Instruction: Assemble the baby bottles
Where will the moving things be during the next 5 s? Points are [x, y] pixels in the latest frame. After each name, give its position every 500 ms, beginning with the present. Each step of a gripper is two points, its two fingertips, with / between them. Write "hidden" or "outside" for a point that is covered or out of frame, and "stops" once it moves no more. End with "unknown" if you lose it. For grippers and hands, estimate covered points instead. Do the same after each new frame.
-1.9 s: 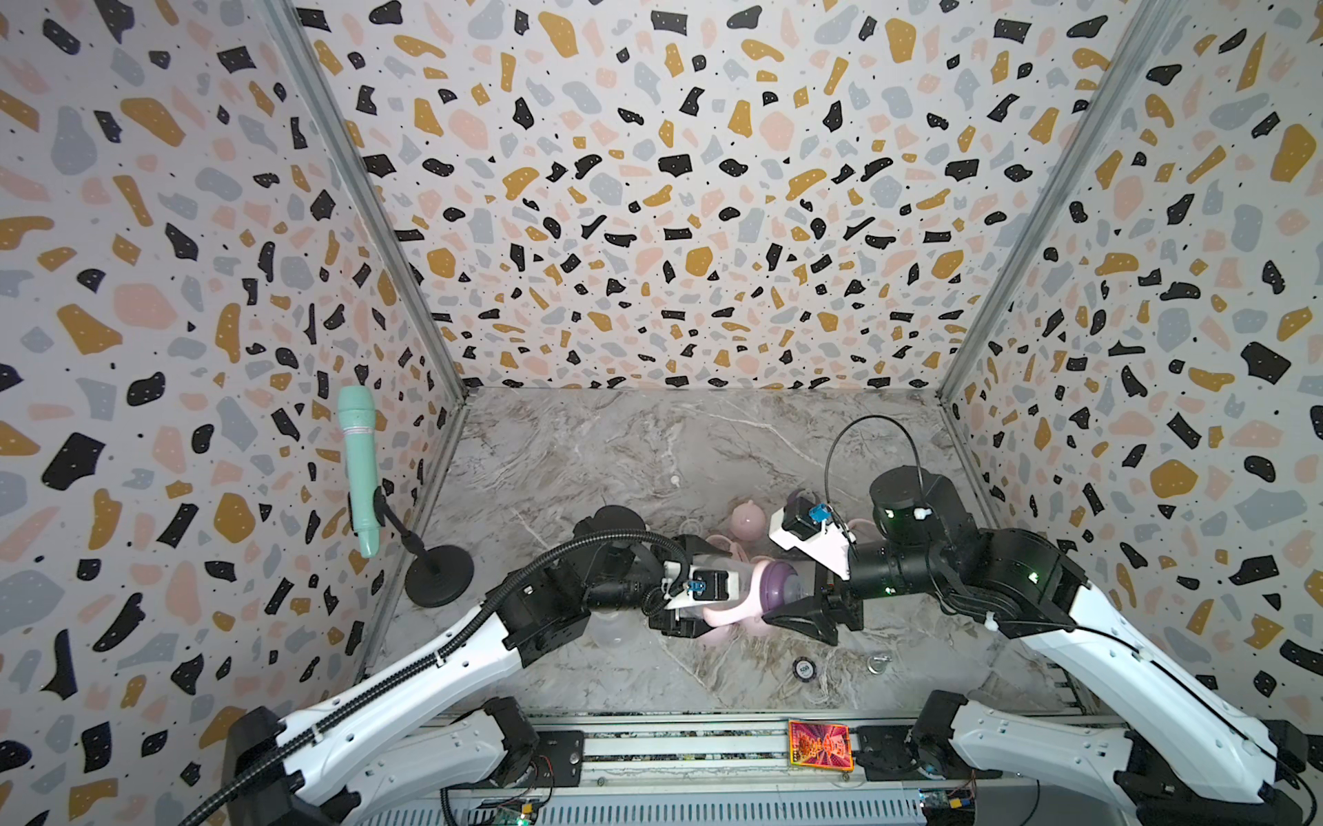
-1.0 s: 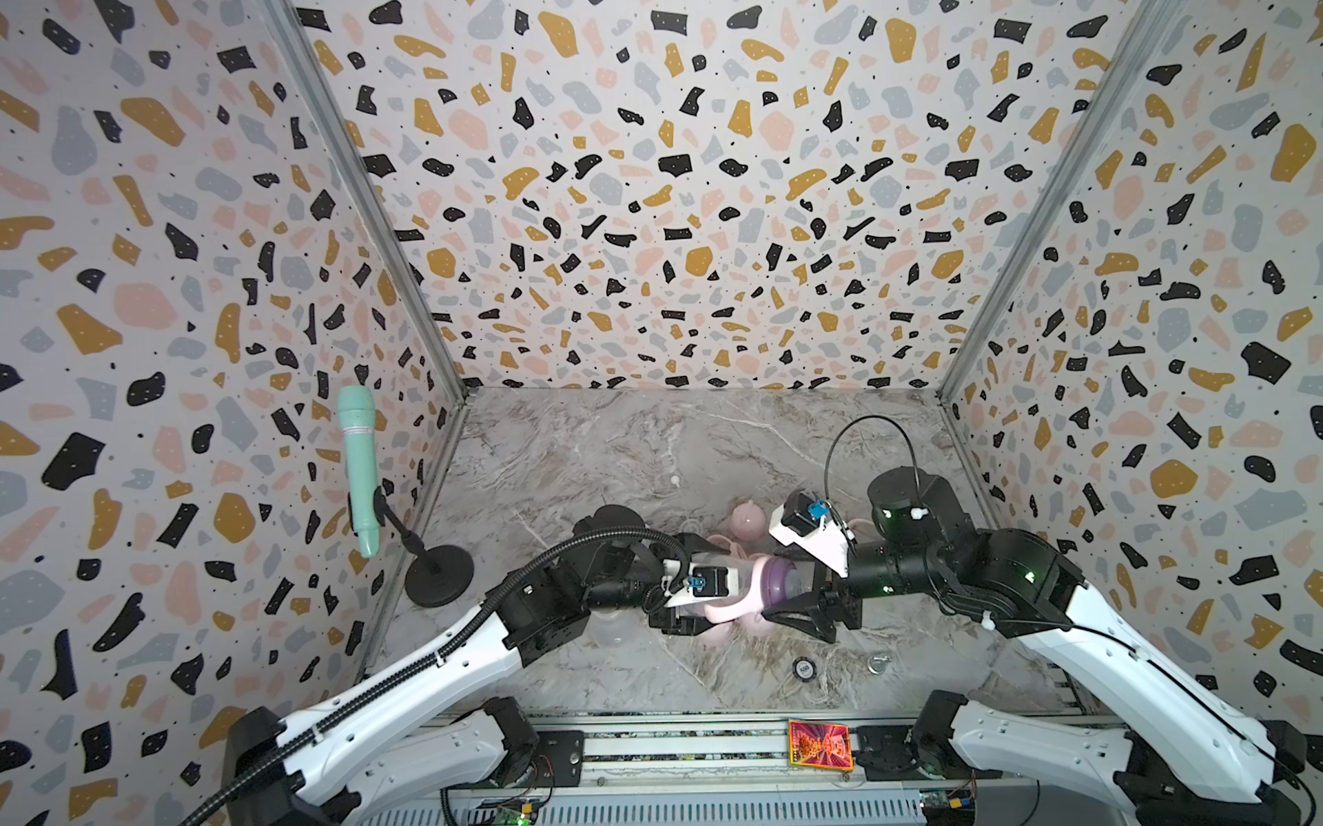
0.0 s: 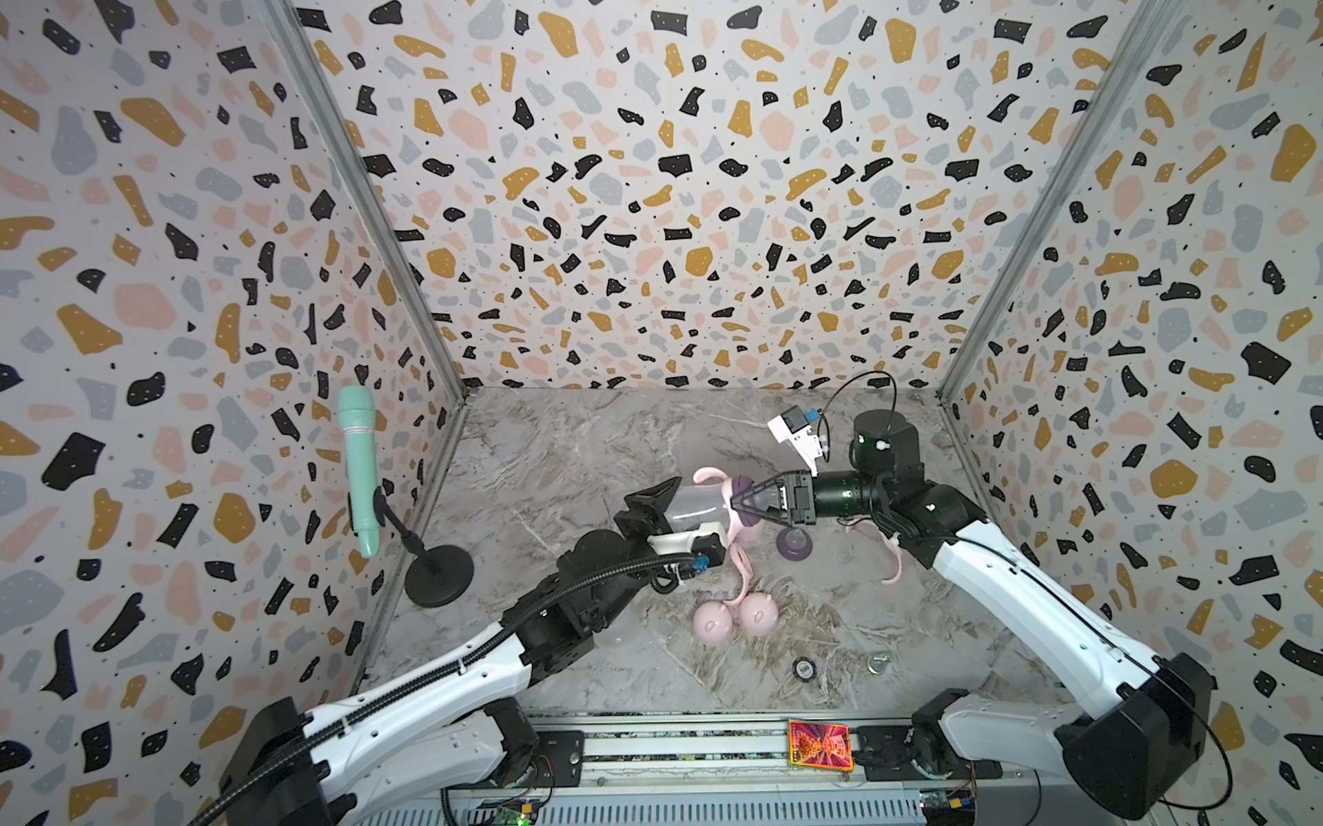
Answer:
clear baby bottle: [697, 506] [697, 497] [715, 545] [715, 555] [715, 562] [713, 557] [707, 540] [717, 544] [718, 560] [716, 565] [737, 518]
pink handle ring: [726, 502] [723, 492] [747, 545] [748, 557] [748, 563] [745, 556] [740, 536] [749, 544] [750, 562] [749, 566] [752, 511]
purple nipple collar: [748, 498] [746, 488] [777, 544] [777, 556] [777, 563] [772, 556] [764, 534] [780, 542] [783, 561] [782, 566] [780, 510]
robot's left gripper: [678, 480]/[698, 520] [672, 462]/[694, 503] [718, 525]/[722, 580] [721, 537]/[723, 592] [721, 537]/[722, 592] [720, 536]/[722, 591] [700, 509]/[714, 560] [718, 514]/[727, 569] [733, 544]/[732, 602] [733, 547]/[731, 605] [674, 487]/[709, 550]
robot's right gripper: [731, 504]/[739, 501] [767, 492]/[789, 457] [767, 575]/[782, 508] [768, 585]/[777, 524] [763, 588]/[770, 535] [760, 587]/[765, 542] [748, 542]/[752, 512] [783, 581]/[793, 510] [768, 591]/[773, 522] [759, 591]/[759, 539] [753, 542]/[767, 502]

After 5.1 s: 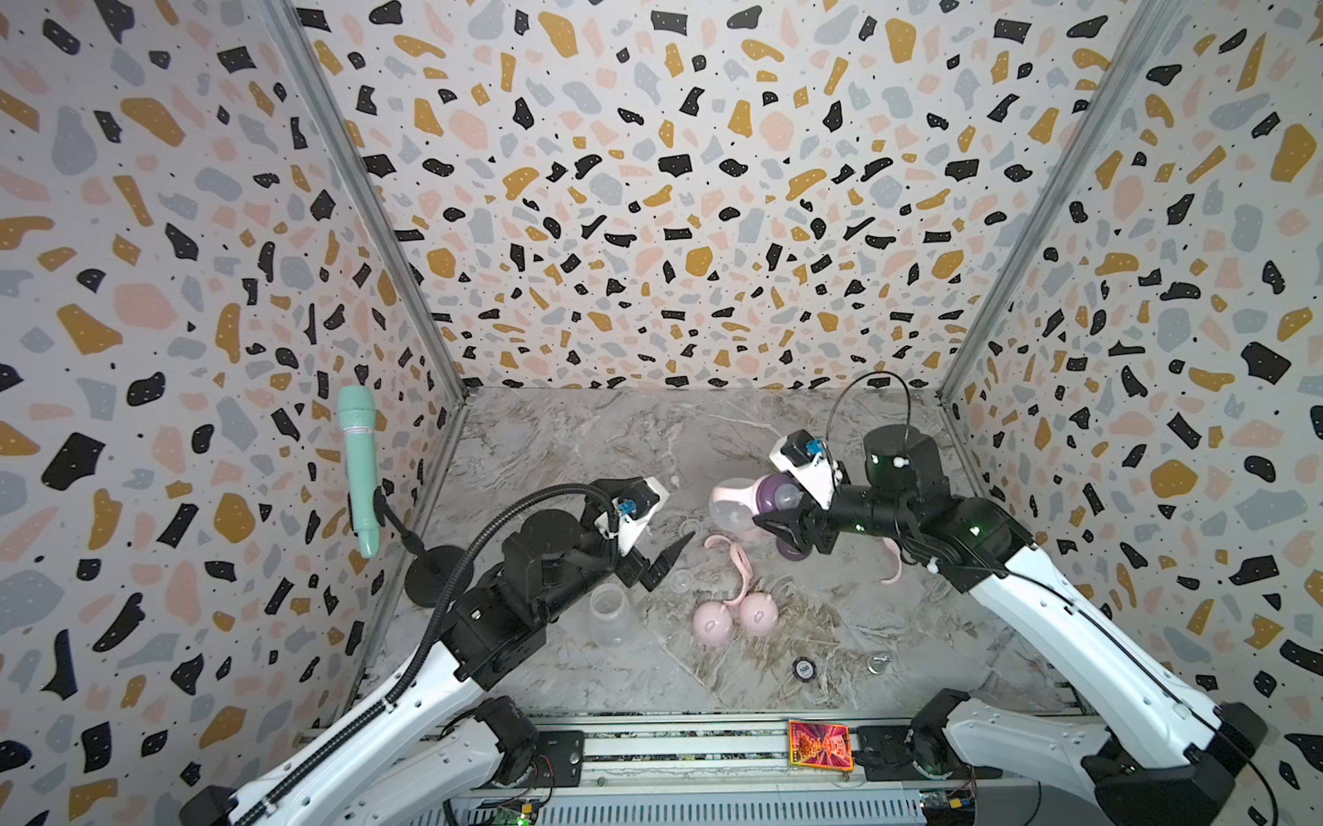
clear baby bottle: [742, 506] [749, 459] [748, 446] [744, 460] stops
pink handle ring: [752, 498] [751, 449] [747, 438] [744, 452] stops
purple nipple collar: [779, 496] hidden hidden [746, 440] stops
robot's left gripper: [643, 481]/[690, 532] [581, 474]/[645, 501] [584, 476]/[647, 504] [588, 478]/[650, 506] [592, 480]/[653, 509] [578, 486]/[641, 508] [580, 489]/[642, 510] [579, 491]/[641, 514] stops
robot's right gripper: [756, 519]/[775, 483] [736, 431]/[761, 412] [732, 454]/[755, 439] [732, 457]/[755, 443] [726, 455]/[756, 437] [753, 455]/[790, 434] [738, 528]/[775, 515] [731, 521]/[771, 518] stops

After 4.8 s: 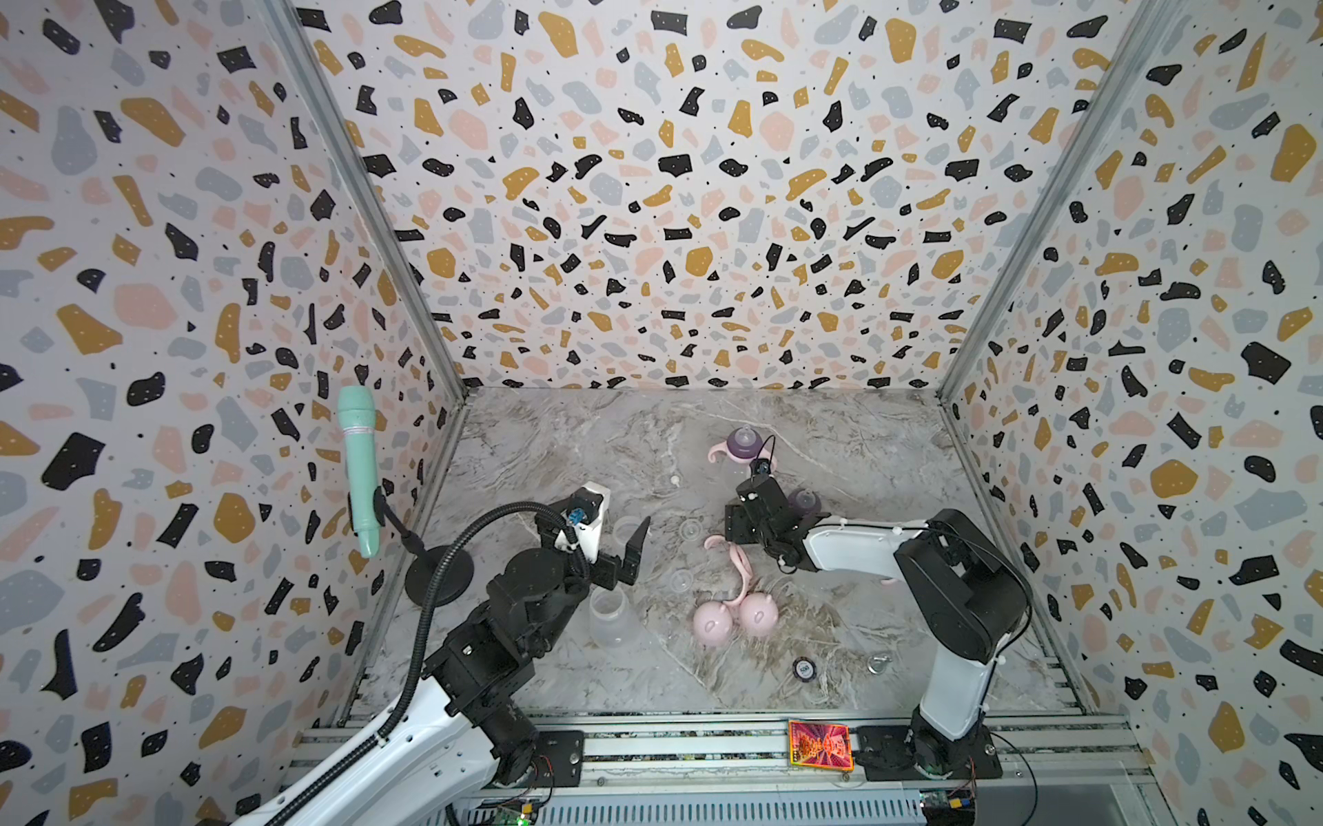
pink dome cap: hidden hidden [748, 477] [753, 437] [751, 409] [744, 419] stops
robot's right gripper: [729, 514]/[765, 513] [732, 518]/[762, 517] [725, 504]/[754, 496] [752, 419]/[781, 411] [735, 419]/[762, 409] [733, 429]/[759, 418] stops

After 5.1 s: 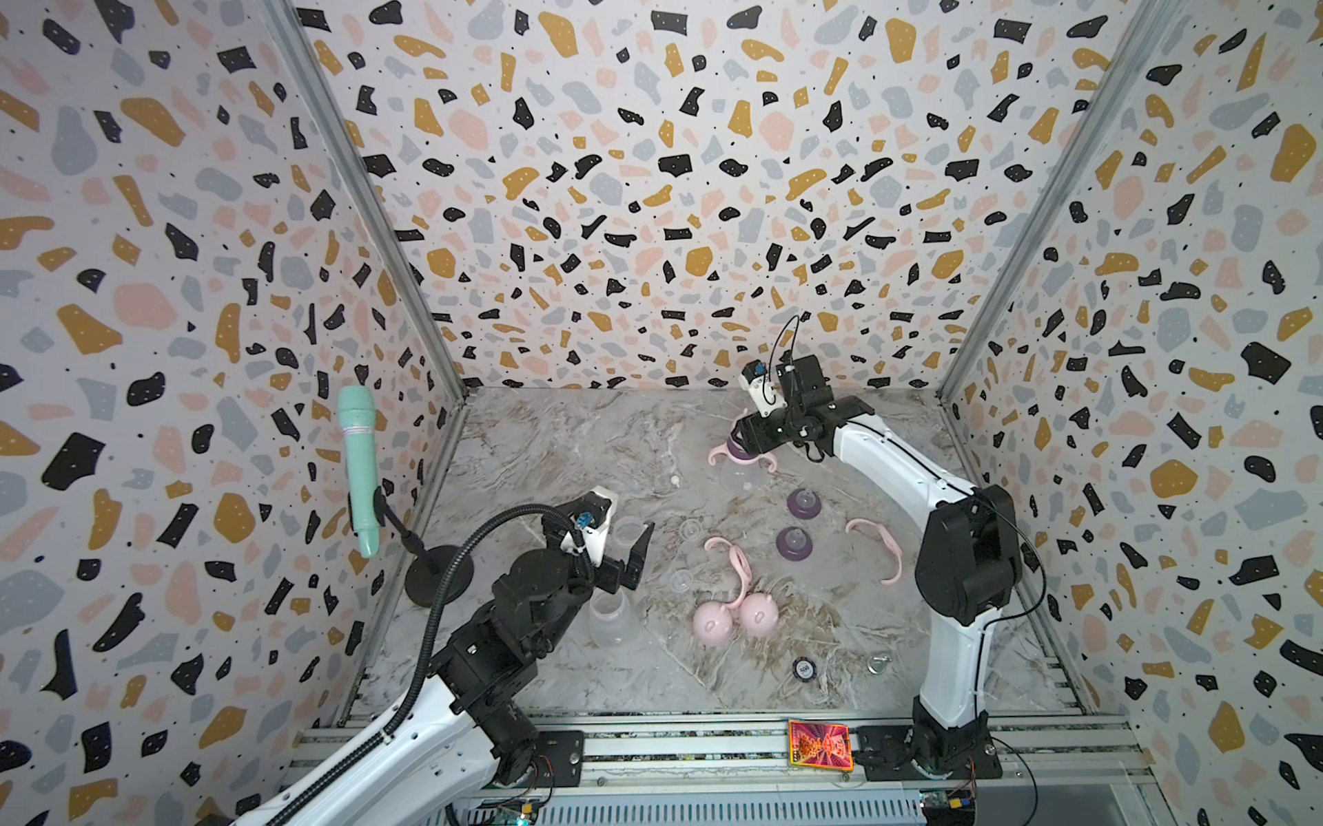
robot's left gripper: [590, 497]/[649, 525] [596, 499]/[654, 528] [625, 481]/[680, 509] [651, 452]/[706, 477] [686, 412]/[738, 427] [715, 410]/[751, 418] [713, 411]/[740, 415] [724, 422]/[745, 426] [725, 421]/[744, 425] [732, 422]/[744, 425] [735, 424]/[746, 427]
robot's right gripper: [734, 435]/[760, 422] [733, 441]/[762, 426] [730, 443]/[760, 427] [734, 439]/[764, 424] [769, 407]/[793, 397] [756, 403]/[771, 396] [745, 415]/[756, 410] [741, 419]/[750, 415] stops

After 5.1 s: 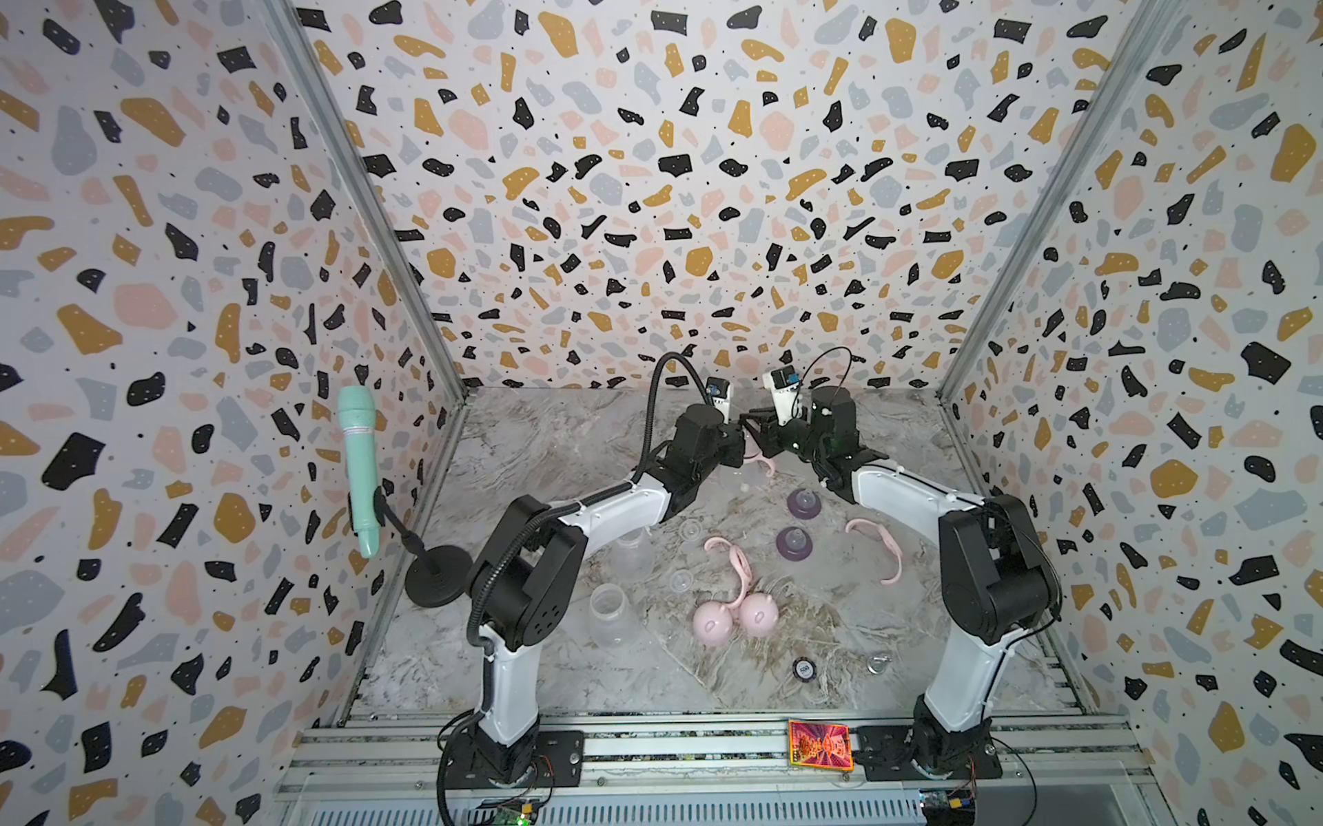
robot's left gripper: [736, 424]/[745, 427] [733, 425]/[742, 427] [731, 424]/[742, 427] [719, 416]/[741, 422] [641, 424]/[684, 433] [566, 483]/[627, 487] [565, 499]/[624, 502] [523, 508]/[589, 503] [481, 523]/[550, 508] stops
robot's right gripper: [740, 423]/[748, 419] [738, 423]/[747, 420] [737, 423]/[747, 420] [742, 422]/[751, 418] [746, 416]/[757, 413] [744, 416]/[758, 411] [737, 390]/[761, 380] [682, 506]/[703, 466] [647, 554]/[665, 507] [613, 558]/[632, 513] [612, 548]/[625, 521]

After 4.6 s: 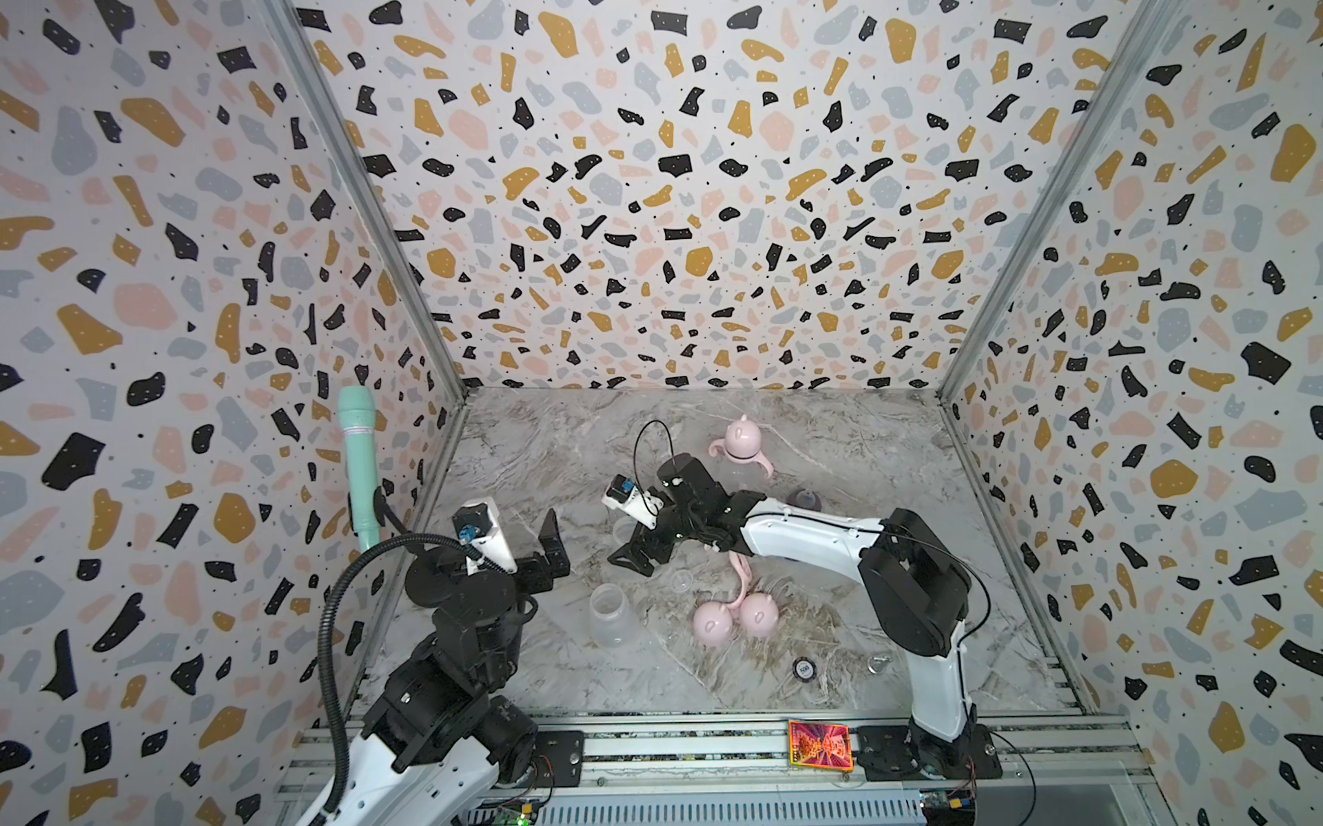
clear baby bottle: [631, 547] [650, 521] [669, 501] [688, 496] [694, 503] [704, 502] [691, 494] [675, 486] [666, 490] [656, 494] [653, 496]
robot's left gripper: [482, 526]/[551, 514] [495, 523]/[564, 517] [589, 495]/[644, 528] [650, 489]/[687, 543] [672, 490]/[702, 547] [693, 492]/[716, 540] [693, 494]/[716, 540] [656, 477]/[690, 514] [637, 487]/[674, 522] stops
robot's right gripper: [611, 558]/[629, 514] [613, 546]/[626, 521] [664, 469]/[686, 446] [678, 482]/[695, 458] [684, 500]/[689, 476] [699, 496]/[701, 472] [702, 503]/[704, 474] [742, 475]/[775, 449] [882, 519]/[908, 528] [889, 548]/[909, 558] [892, 566]/[905, 574]

